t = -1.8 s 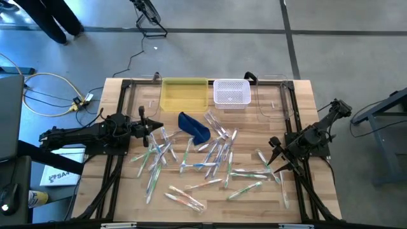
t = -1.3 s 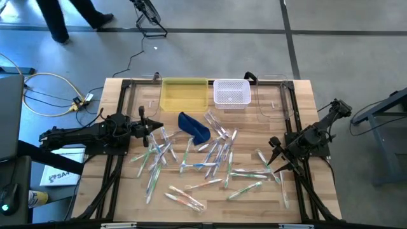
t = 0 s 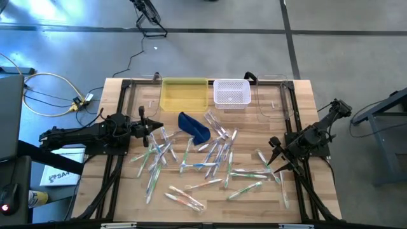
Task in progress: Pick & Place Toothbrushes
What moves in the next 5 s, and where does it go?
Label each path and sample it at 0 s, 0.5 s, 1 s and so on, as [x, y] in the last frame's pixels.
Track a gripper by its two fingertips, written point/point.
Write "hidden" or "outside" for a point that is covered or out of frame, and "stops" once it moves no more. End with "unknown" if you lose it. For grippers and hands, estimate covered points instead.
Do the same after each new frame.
robot's right gripper: [274, 172]/[268, 165] [274, 172]/[268, 165] [274, 172]/[268, 165] [275, 171]/[269, 164] [275, 171]/[269, 164] [276, 171]/[270, 164] [283, 166]/[275, 160] [285, 164]/[278, 158] stops

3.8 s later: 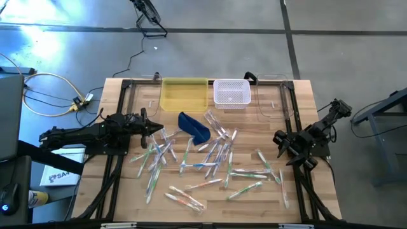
robot's right gripper: [286, 164]/[278, 158] [286, 164]/[279, 157] [286, 164]/[279, 157] [278, 148]/[273, 141] [266, 133]/[265, 127] [266, 133]/[265, 127] [263, 133]/[263, 127] [262, 131]/[262, 125] [252, 132]/[253, 125] [234, 135]/[237, 129] [226, 136]/[228, 130]

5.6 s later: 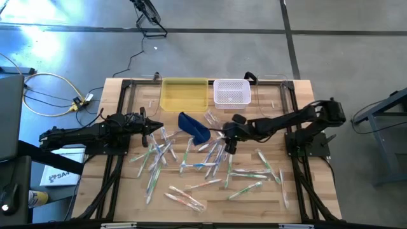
wrapped purple toothbrush: [214, 141] [214, 141] [214, 141] [212, 141] [212, 138] [212, 131] [216, 121] [226, 106] [244, 93] [262, 92] [270, 96]
robot's right gripper: [222, 138]/[224, 132] [224, 137]/[225, 130] [224, 138]/[224, 131] [221, 139]/[221, 132] [224, 139]/[224, 138] [224, 137]/[224, 136] [229, 130]/[229, 130] [235, 117]/[235, 116] [252, 107]/[252, 106] [264, 102]/[264, 102] [273, 107]/[273, 106]

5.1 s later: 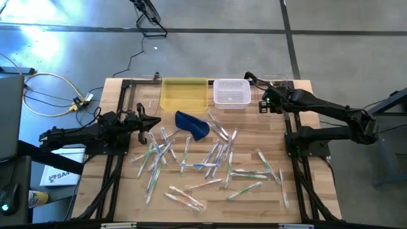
wrapped purple toothbrush: [270, 97] [267, 99] [263, 101] stops
robot's right gripper: [274, 107]/[274, 107] [270, 108]/[275, 108] [266, 102]/[269, 101] [245, 97]/[245, 97] [237, 105]/[237, 105] [235, 112]/[235, 112] [233, 117]/[233, 117] [226, 124]/[226, 124] [225, 136]/[225, 136] [229, 133]/[229, 133] [233, 141]/[232, 137]

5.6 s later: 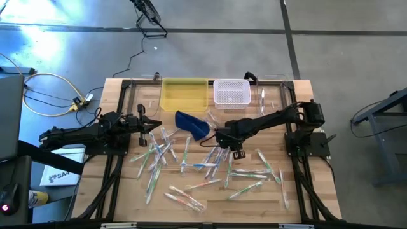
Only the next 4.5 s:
wrapped purple toothbrush: [230, 144] [231, 144] [232, 144] [232, 143] [231, 135] [235, 125] [251, 115] [267, 106] [277, 100] [276, 100]
robot's right gripper: [233, 146]/[232, 142] [234, 147]/[233, 143] [236, 145]/[236, 145] [237, 142]/[237, 142] [236, 136]/[236, 136] [237, 122]/[237, 122] [251, 98]/[251, 98] [272, 94]/[272, 94] [274, 100]/[274, 100] [274, 100]/[274, 100]

